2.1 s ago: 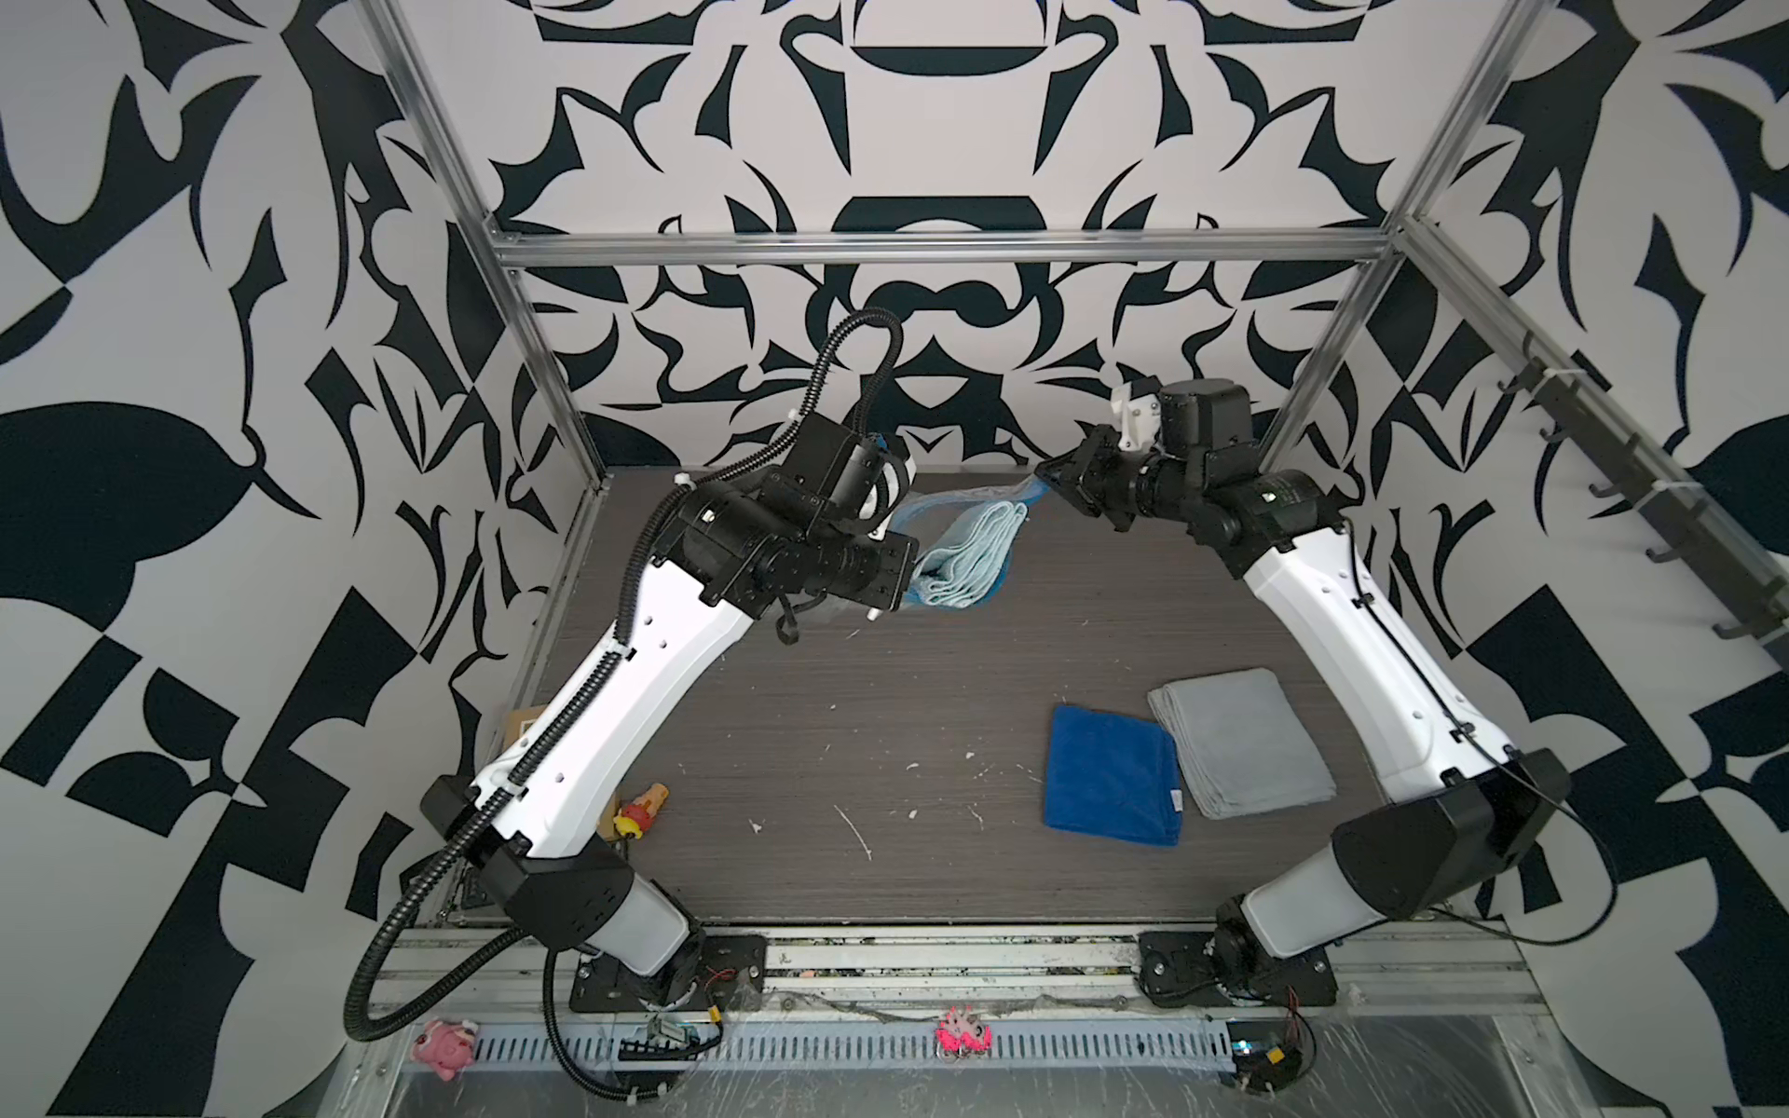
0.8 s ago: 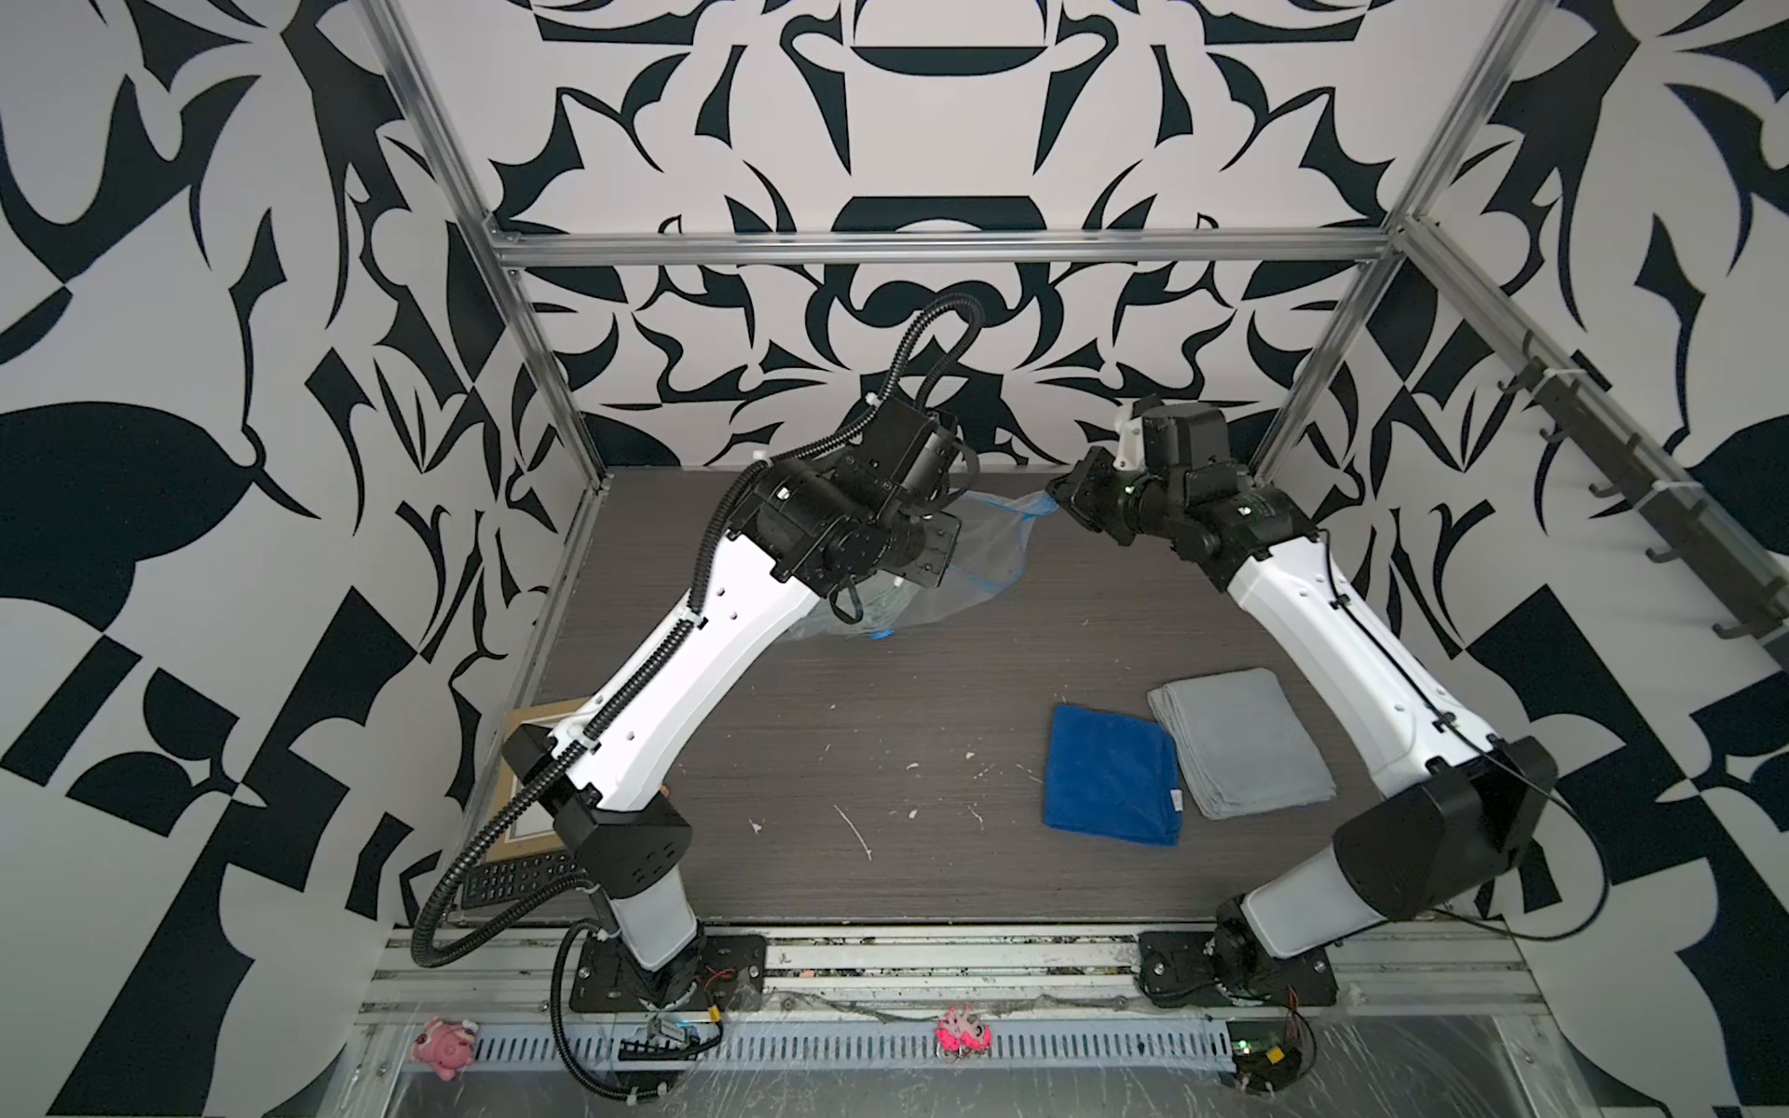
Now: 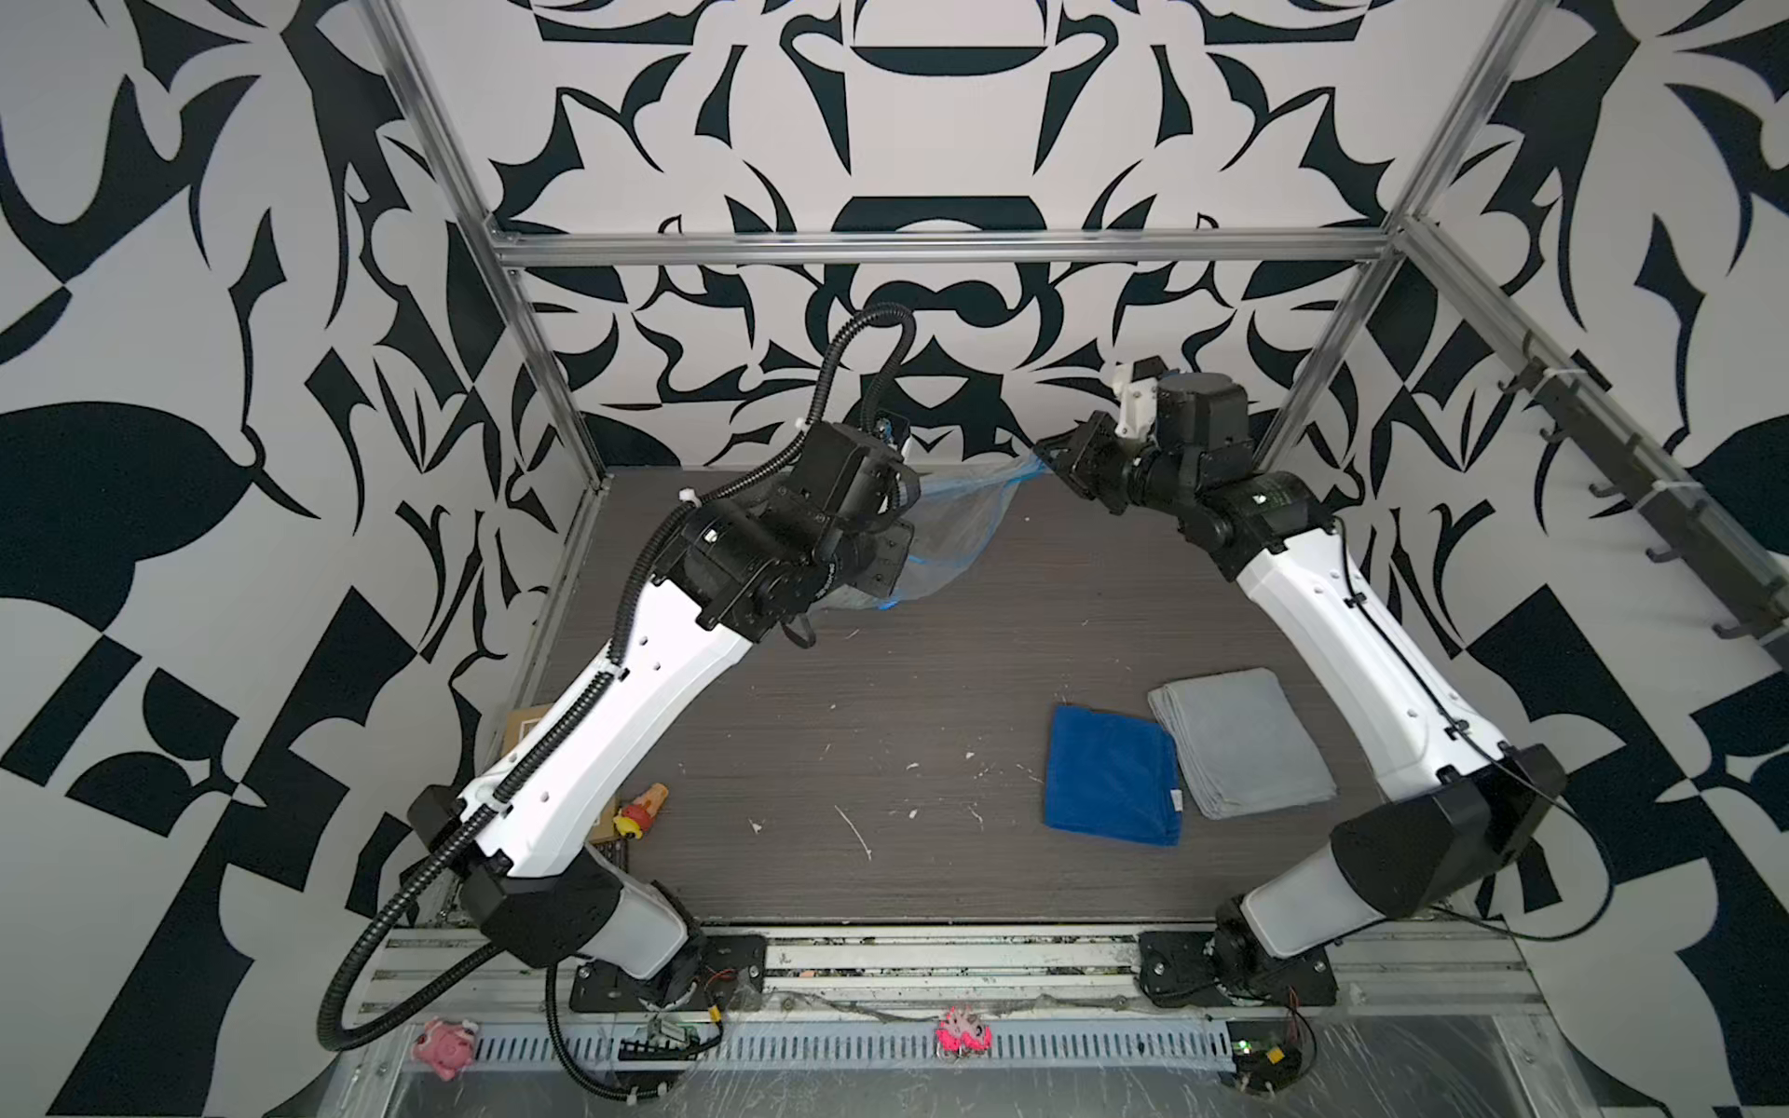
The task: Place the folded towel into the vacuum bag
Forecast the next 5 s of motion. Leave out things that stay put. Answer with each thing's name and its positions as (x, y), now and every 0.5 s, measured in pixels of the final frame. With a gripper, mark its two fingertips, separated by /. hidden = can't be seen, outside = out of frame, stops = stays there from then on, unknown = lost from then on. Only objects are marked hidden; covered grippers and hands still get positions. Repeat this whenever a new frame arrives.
clear vacuum bag with blue zipper: (889, 542) (883, 587) (861, 632) (863, 641) (868, 629) (861, 607) stops
dark blue folded towel: (1113, 771) (1113, 771) (1113, 771) (1113, 771) (1113, 771) (1108, 771) (1069, 753) (1045, 741) stops
robot's left gripper: (876, 526)/(878, 527) (846, 633)/(847, 633) (844, 744)/(845, 744) (847, 761)/(848, 762) (876, 753)/(877, 754) (876, 720)/(877, 720) stops
robot's right gripper: (1046, 445)/(1046, 445) (1015, 559)/(1015, 559) (1005, 600)/(1018, 607) (1070, 610)/(1111, 636) (1110, 753)/(1158, 771) (1064, 780)/(1109, 792) (998, 751)/(1044, 761) (1047, 702)/(1111, 720) (1048, 740)/(1110, 756) (1050, 751)/(1095, 762) (1057, 753)/(1062, 754)

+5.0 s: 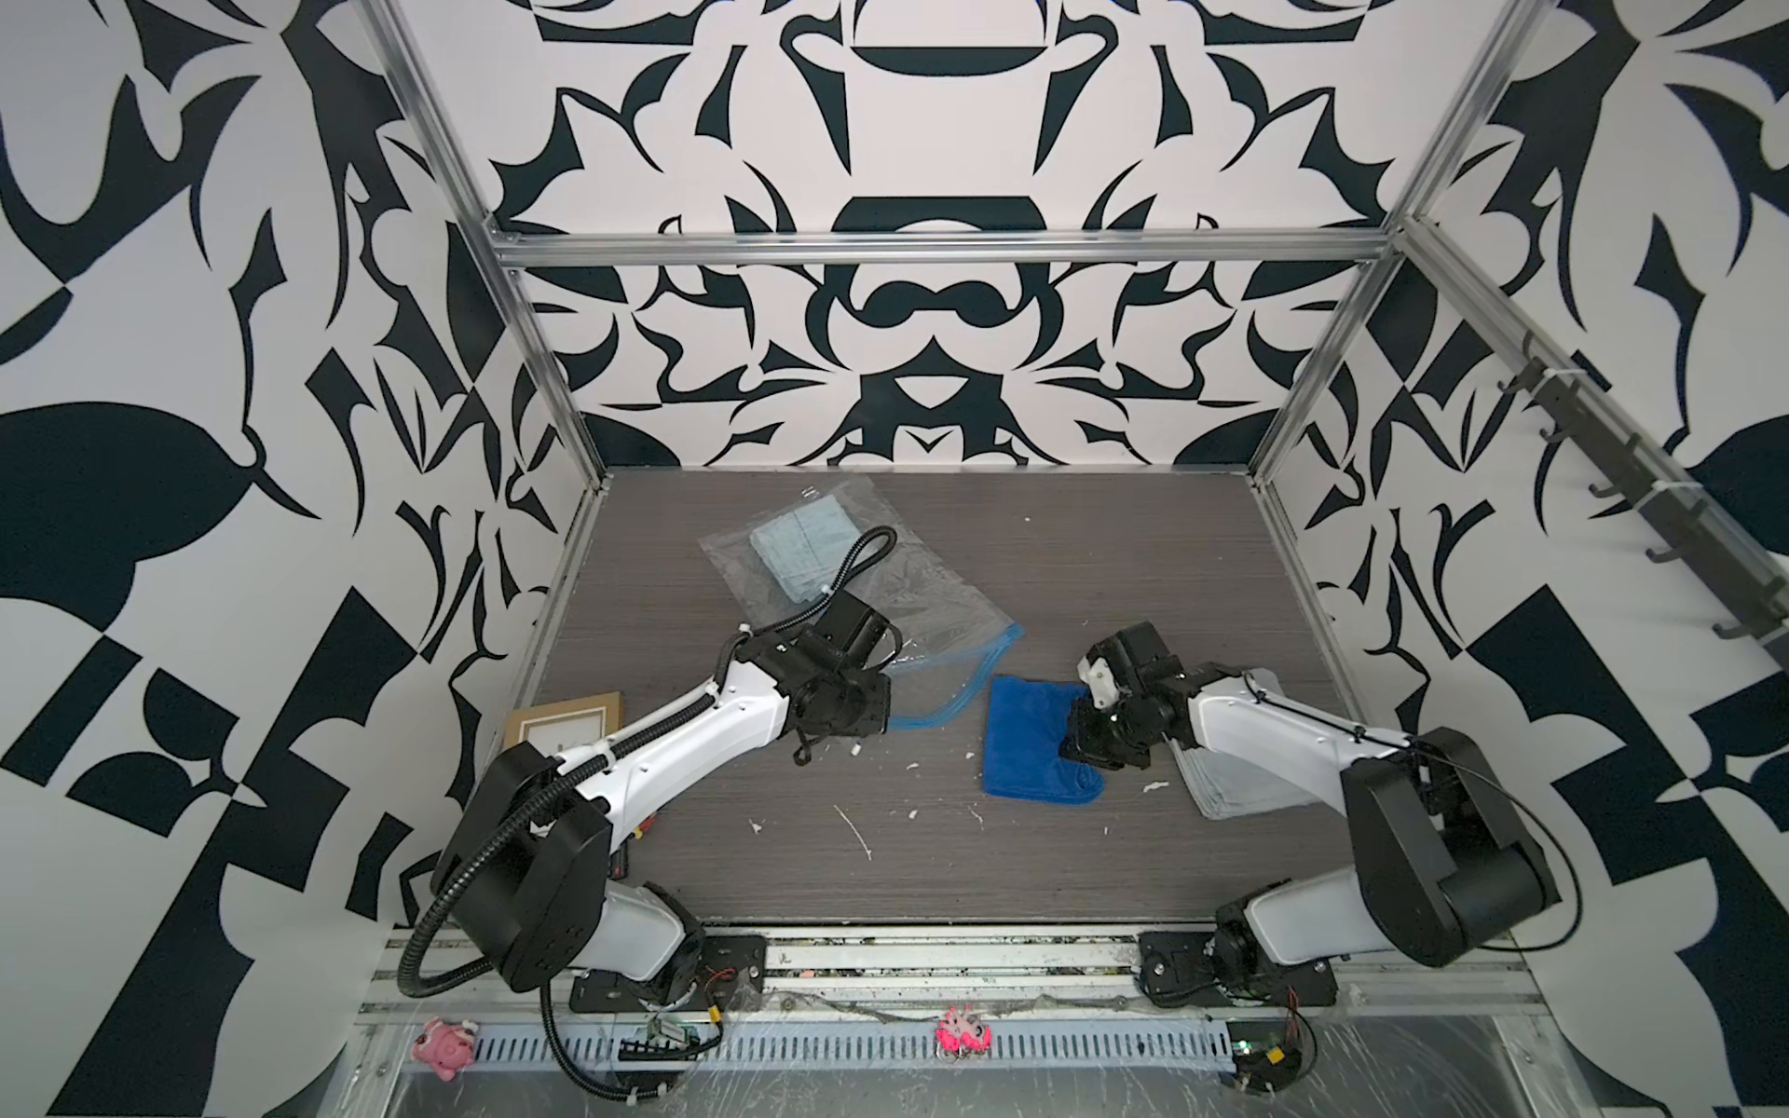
dark blue folded towel: (1045, 738) (1052, 721) (1043, 696) (1019, 672) (1008, 654) (997, 635) (993, 619) (989, 620) (989, 608) (1004, 608) (1008, 613)
robot's left gripper: (869, 714)/(871, 714) (876, 700)/(877, 700) (886, 670)/(887, 670) (891, 666)/(892, 666) (897, 662)/(898, 662) (903, 667)/(904, 667) (911, 665)/(912, 665) (923, 661)/(924, 661) (931, 666)/(932, 666) (936, 644)/(937, 644) (944, 646)/(945, 646)
robot's right gripper: (1057, 753)/(1062, 754) (1055, 709)/(1060, 711) (1059, 697)/(1063, 700) (1026, 650)/(1028, 655) (1009, 663)/(1011, 667) (1004, 629)/(1006, 634) (1015, 582)/(1015, 587) (1004, 597)/(1005, 602) (1019, 573)/(1020, 578) (1009, 601)/(1011, 606) (1017, 592)/(1020, 596)

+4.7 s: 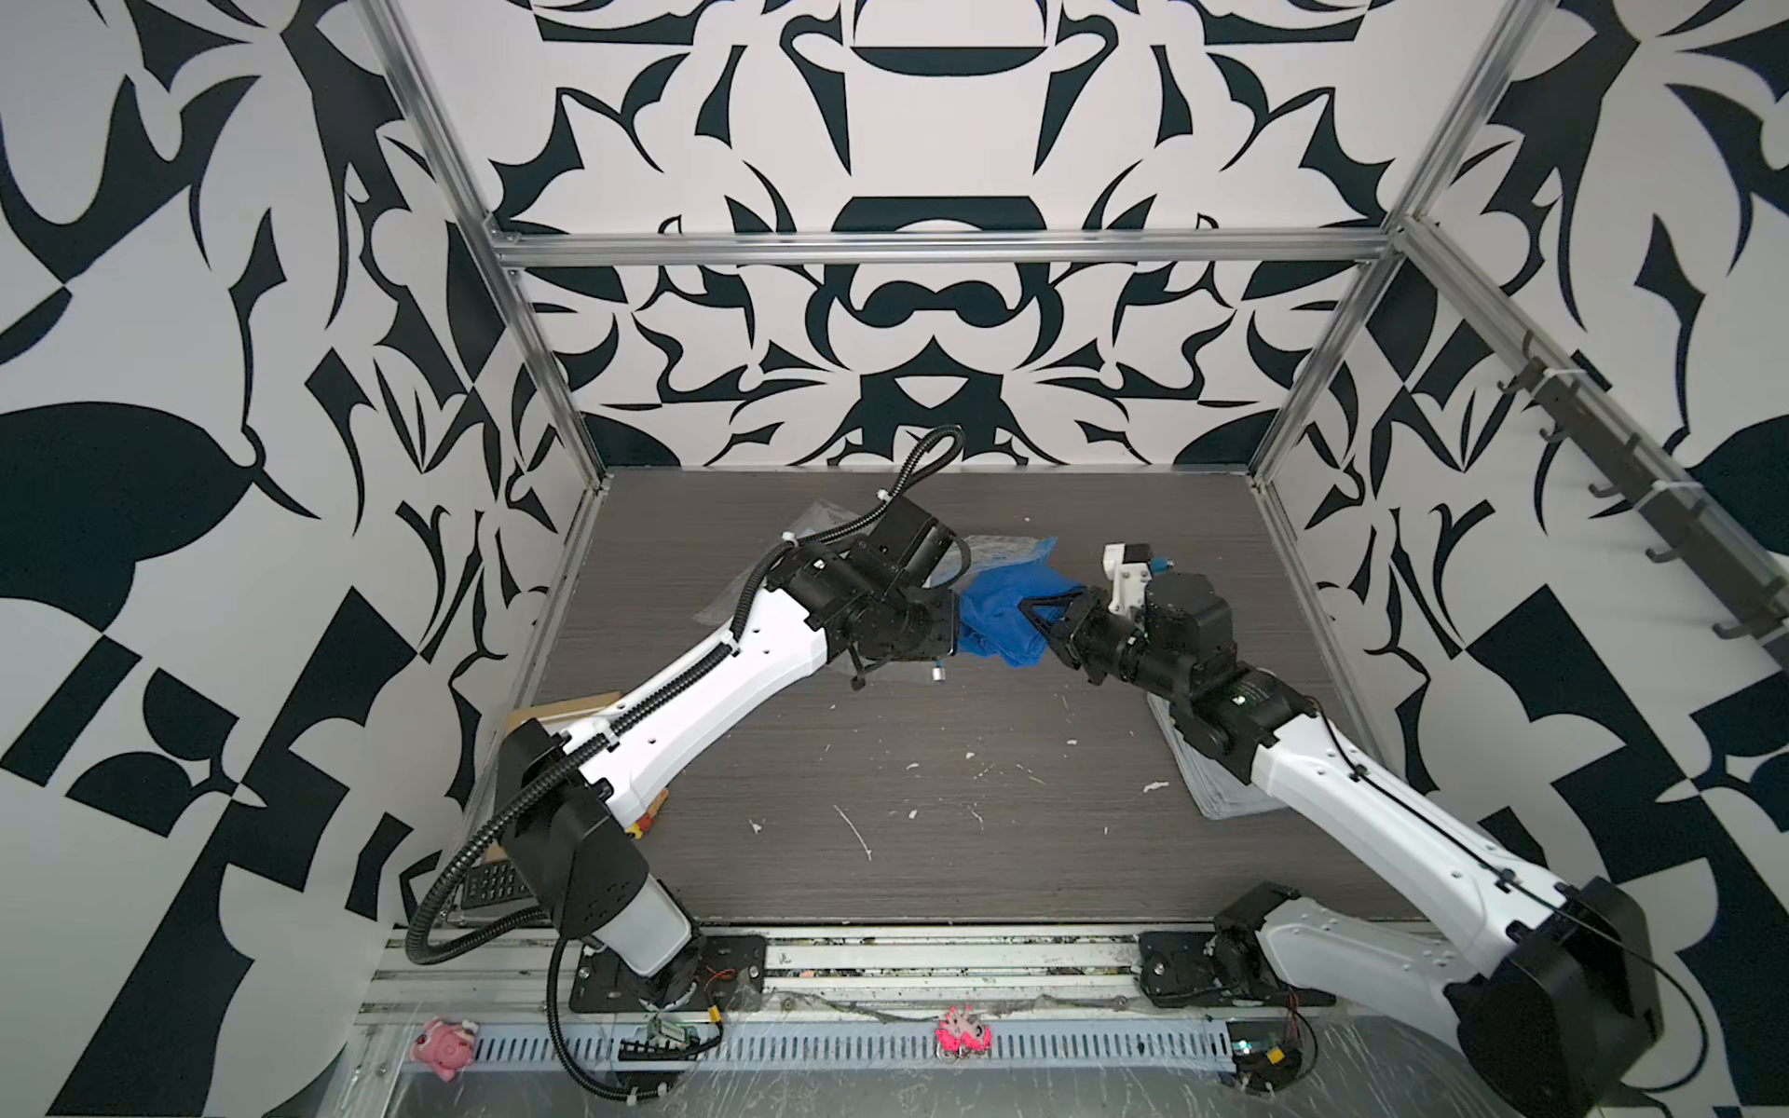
dark blue folded towel: (1015, 612) (1004, 614) (999, 605) (987, 595) (1002, 609) (1012, 612) (1015, 611) (1013, 614) (1007, 597) (959, 580) (906, 567)
robot's left gripper: (941, 638)/(942, 638) (945, 649)/(946, 649) (948, 649)/(950, 649) (953, 645)/(954, 645) (956, 644)/(957, 644) (958, 640)/(959, 640) (958, 638)/(960, 638) (951, 642)/(952, 643) (943, 636)/(945, 636) (926, 605)/(927, 606) (912, 582)/(914, 582)
robot's right gripper: (1022, 607)/(1025, 612) (990, 596)/(993, 600) (993, 594)/(997, 598) (964, 581)/(968, 583) (995, 599)/(1020, 613) (1054, 575)/(1094, 604) (1061, 557)/(1093, 592) (1041, 541)/(1057, 562) (1046, 534)/(1046, 534) (1055, 473)/(1055, 473) (1051, 460)/(1051, 460)

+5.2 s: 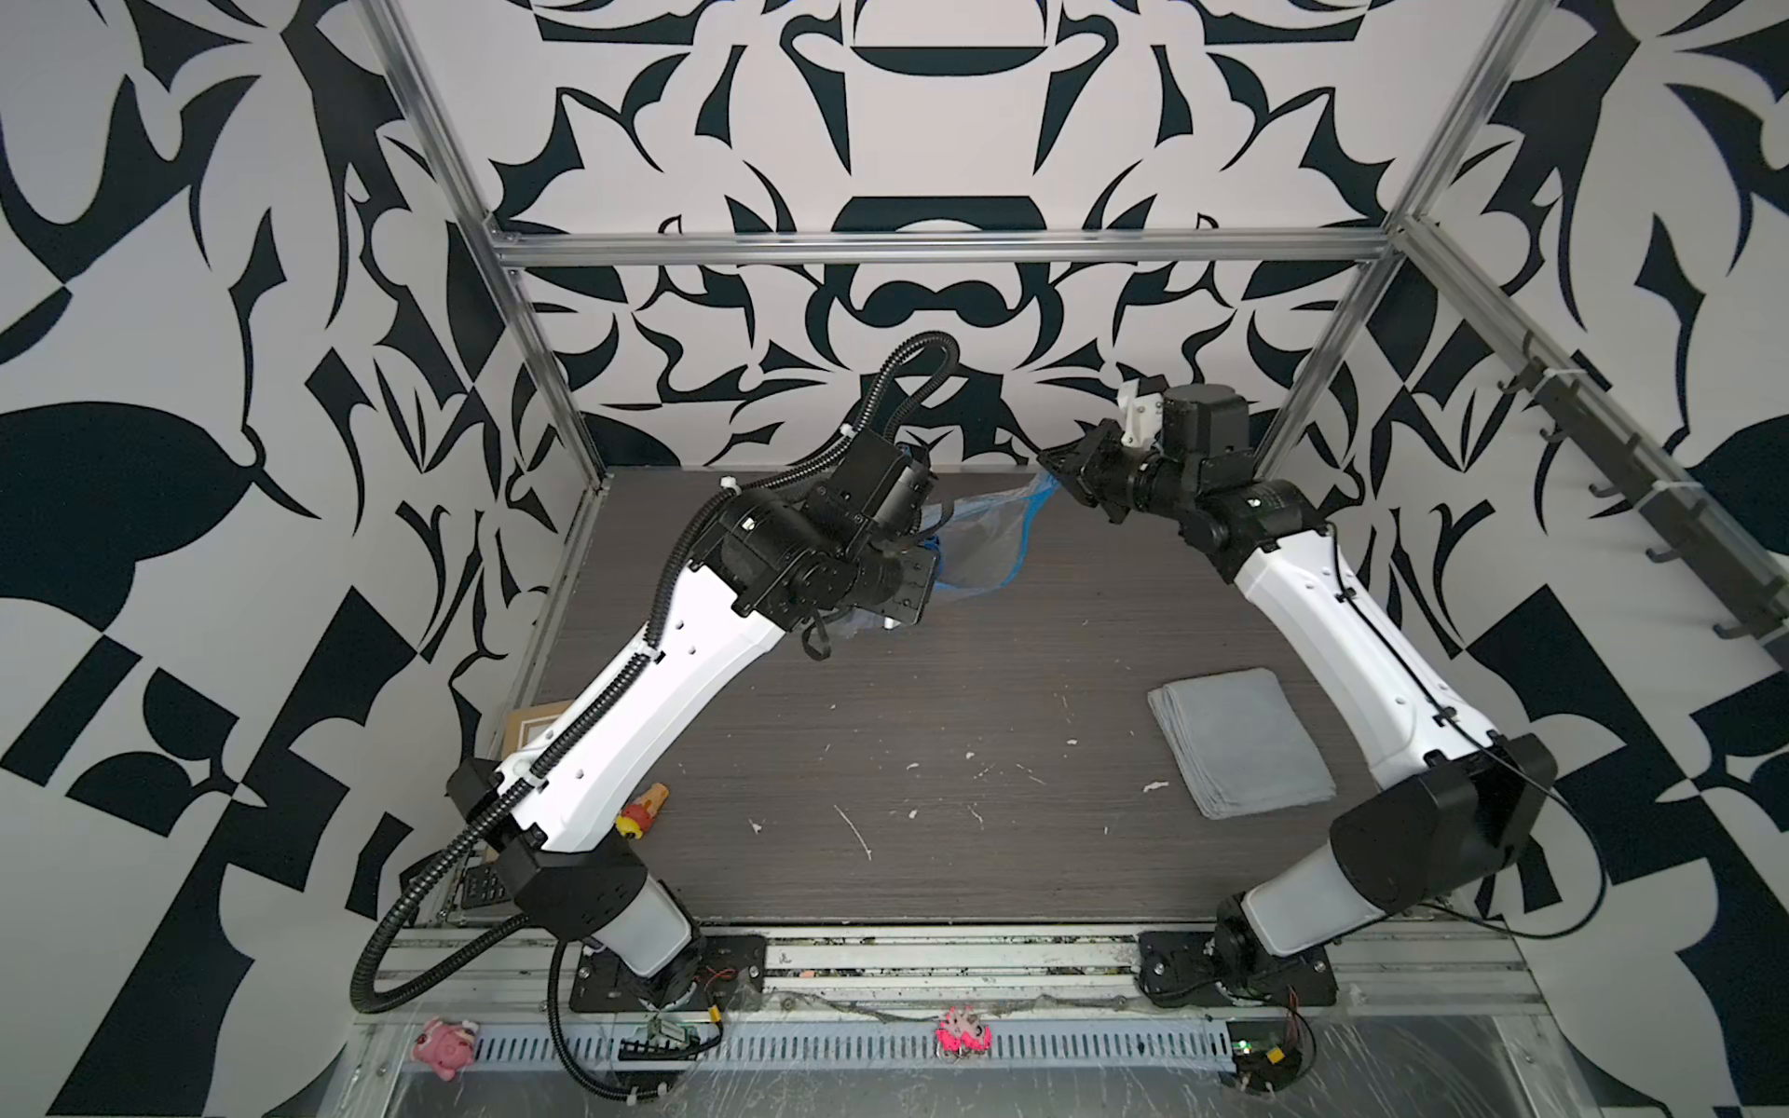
clear vacuum bag with blue zipper: (894, 562) (886, 553) (886, 551) (889, 634) (889, 654) (889, 663) (889, 665) (889, 664) (889, 659) (891, 645) (892, 640)
dark blue folded towel: (894, 567) (855, 581) (847, 581) (874, 626) (876, 640) (875, 648) (878, 646) (881, 645) (880, 641) stops
grey folded towel: (1241, 741) (1241, 741) (1241, 741) (1241, 741) (1241, 741) (1241, 741) (1241, 741) (1228, 733) (1189, 711) (1174, 706) (1168, 704)
robot's left gripper: (905, 576)/(907, 576) (887, 522)/(888, 522) (857, 534)/(858, 535) (862, 693)/(863, 693) (849, 757)/(850, 758) (869, 761)/(870, 761) (892, 778)/(893, 778) (904, 772)/(905, 773) (900, 763)/(901, 763) (898, 750)/(899, 750) (909, 745)/(909, 746)
robot's right gripper: (1047, 457)/(1047, 457) (1039, 429)/(1039, 429) (1028, 456)/(1028, 456) (1037, 558)/(1048, 568) (1054, 602)/(1080, 622) (1111, 637)/(1148, 667) (1164, 693)/(1219, 741) (1176, 707)/(1217, 756) (1081, 692)/(1127, 711) (1120, 742)/(1180, 768) (1136, 716)/(1176, 781)

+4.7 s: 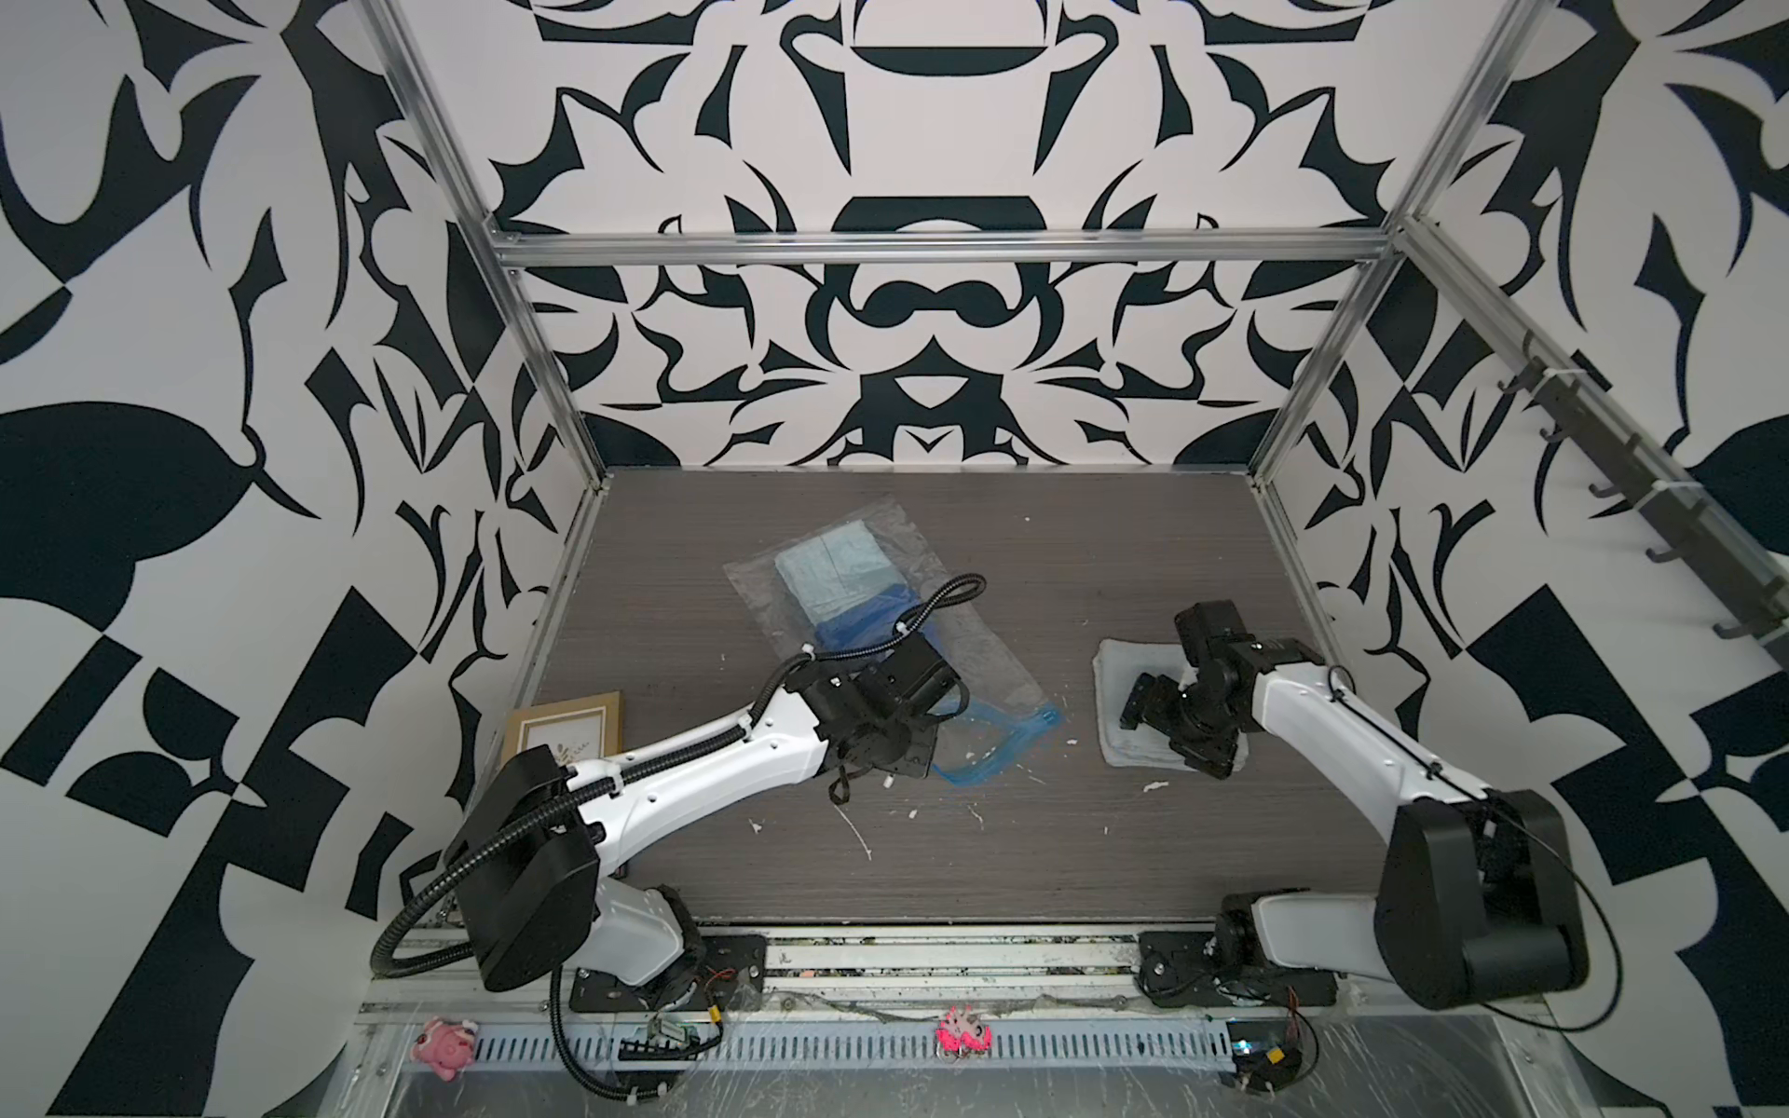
clear vacuum bag with blue zipper: (892, 640) (892, 640) (892, 640) (893, 637) (894, 637) (894, 636) (898, 623) (898, 600) stops
grey folded towel: (1168, 704) (1167, 704) (1166, 704) (1162, 693) (1157, 680) (1162, 675) (1168, 661) (1166, 650) (1135, 640) (1097, 628) (1067, 618)
robot's left gripper: (905, 743)/(906, 743) (910, 747)/(912, 747) (913, 747)/(914, 747) (918, 743)/(920, 744) (925, 741)/(926, 741) (928, 737)/(928, 738) (934, 719)/(935, 719) (939, 671)/(940, 671) (959, 640)/(960, 640) (964, 623)/(965, 624) (959, 618)/(961, 619)
robot's right gripper: (1122, 727)/(1178, 762) (1144, 731)/(1171, 803) (1164, 723)/(1170, 789) (1153, 711)/(1161, 764) (1155, 709)/(1158, 734) (1165, 713)/(1166, 720) (1196, 651)/(1200, 656) (1189, 644)/(1193, 650) (1170, 638)/(1171, 644) (1146, 611)/(1145, 617) (1082, 606)/(1082, 611)

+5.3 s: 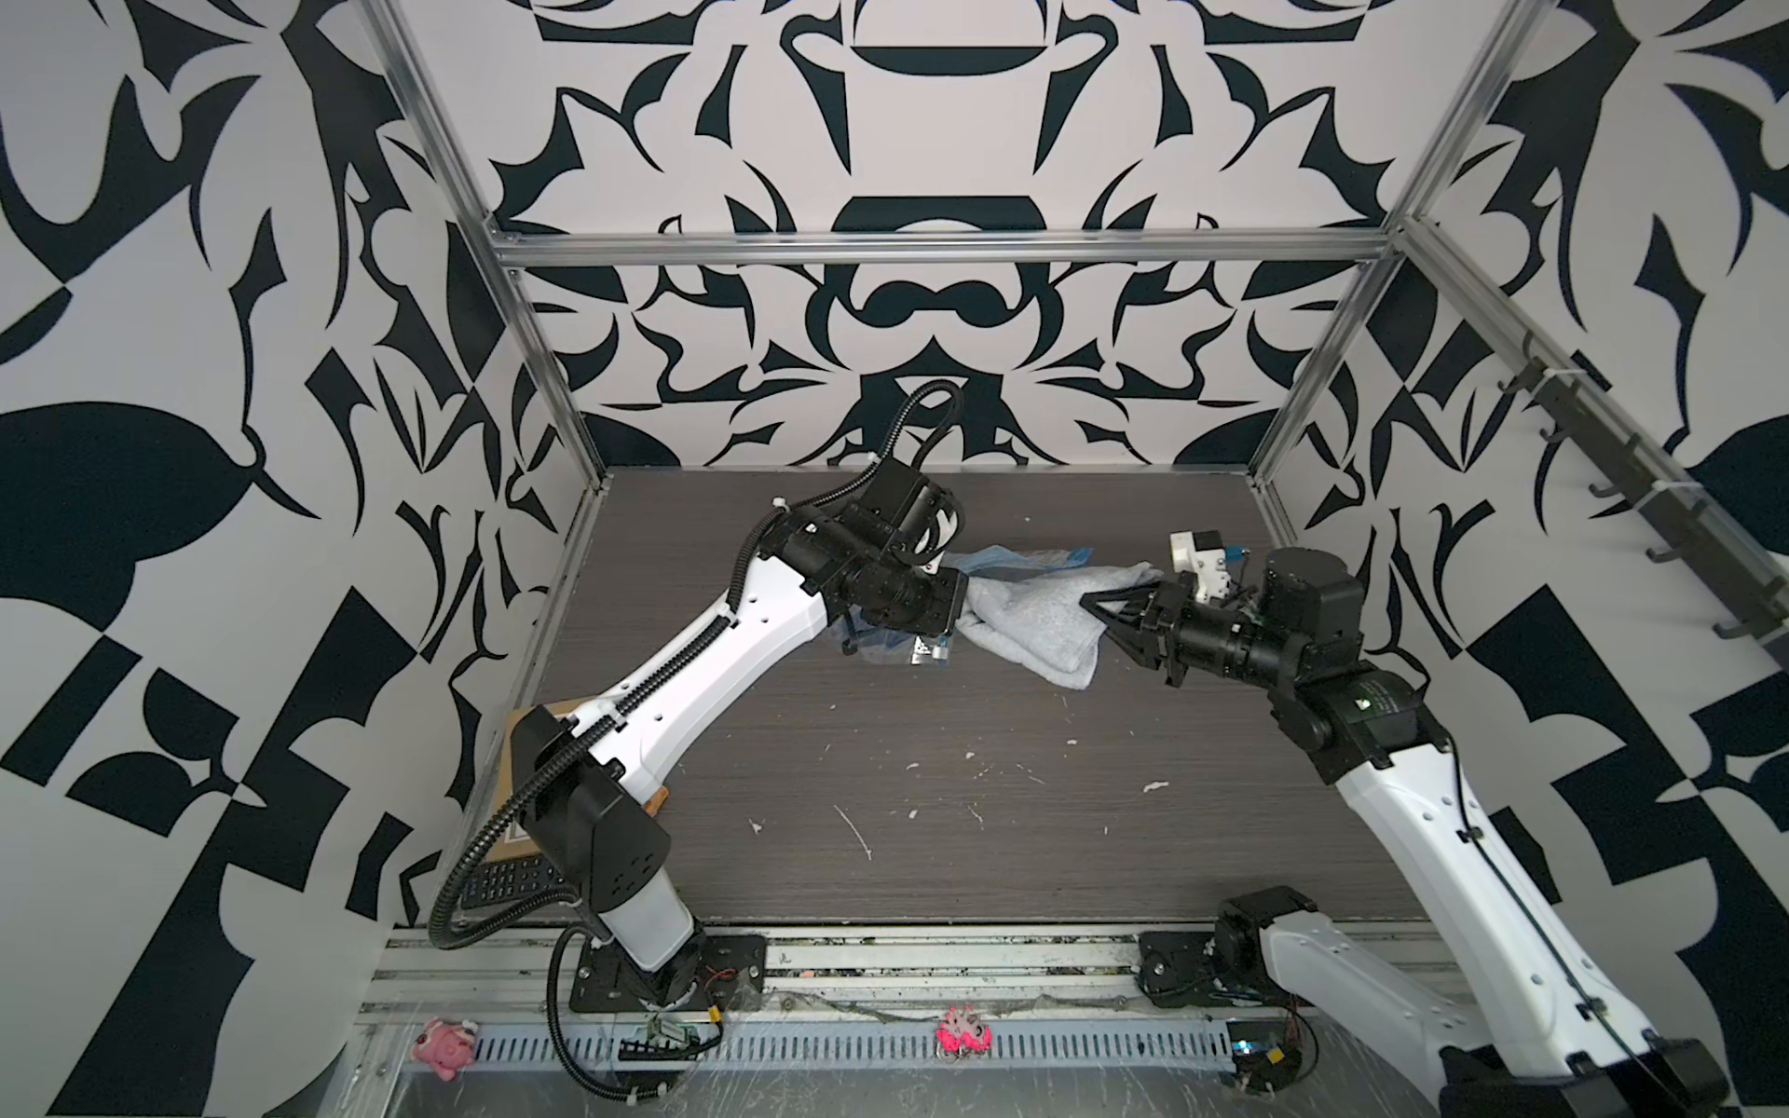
clear vacuum bag with blue zipper: (900, 598) (900, 595) (898, 595) (896, 595) (893, 602) (889, 615) (885, 623) (881, 626) (873, 628) (864, 642) (859, 668)
dark blue folded towel: (889, 620) (889, 618) (887, 618) (885, 618) (882, 623) (878, 632) (874, 633) (872, 636) (871, 638) (864, 646) (850, 662)
grey folded towel: (1057, 618) (1048, 604) (1045, 598) (1042, 593) (1034, 594) (1029, 613) (1039, 637) (1071, 626) (1121, 599) (1129, 630) (1106, 697)
robot's left gripper: (954, 617)/(955, 618) (951, 609)/(952, 610) (931, 577)/(932, 577) (948, 587)/(950, 587) (958, 615)/(959, 616) (940, 642)/(941, 642) (930, 649)/(931, 649) (912, 672)/(913, 673) (898, 680)/(900, 680) (844, 672)/(846, 672) (819, 796)/(850, 802)
robot's right gripper: (1087, 604)/(1088, 610) (1085, 593)/(1087, 598) (1074, 591)/(1076, 597) (1065, 580)/(1067, 586) (1056, 561)/(1058, 567) (1040, 605)/(1043, 610) (1050, 622)/(1054, 627) (1084, 615)/(1088, 619) (1161, 589)/(1167, 592) (1145, 615)/(1151, 620) (1130, 691)/(1135, 696)

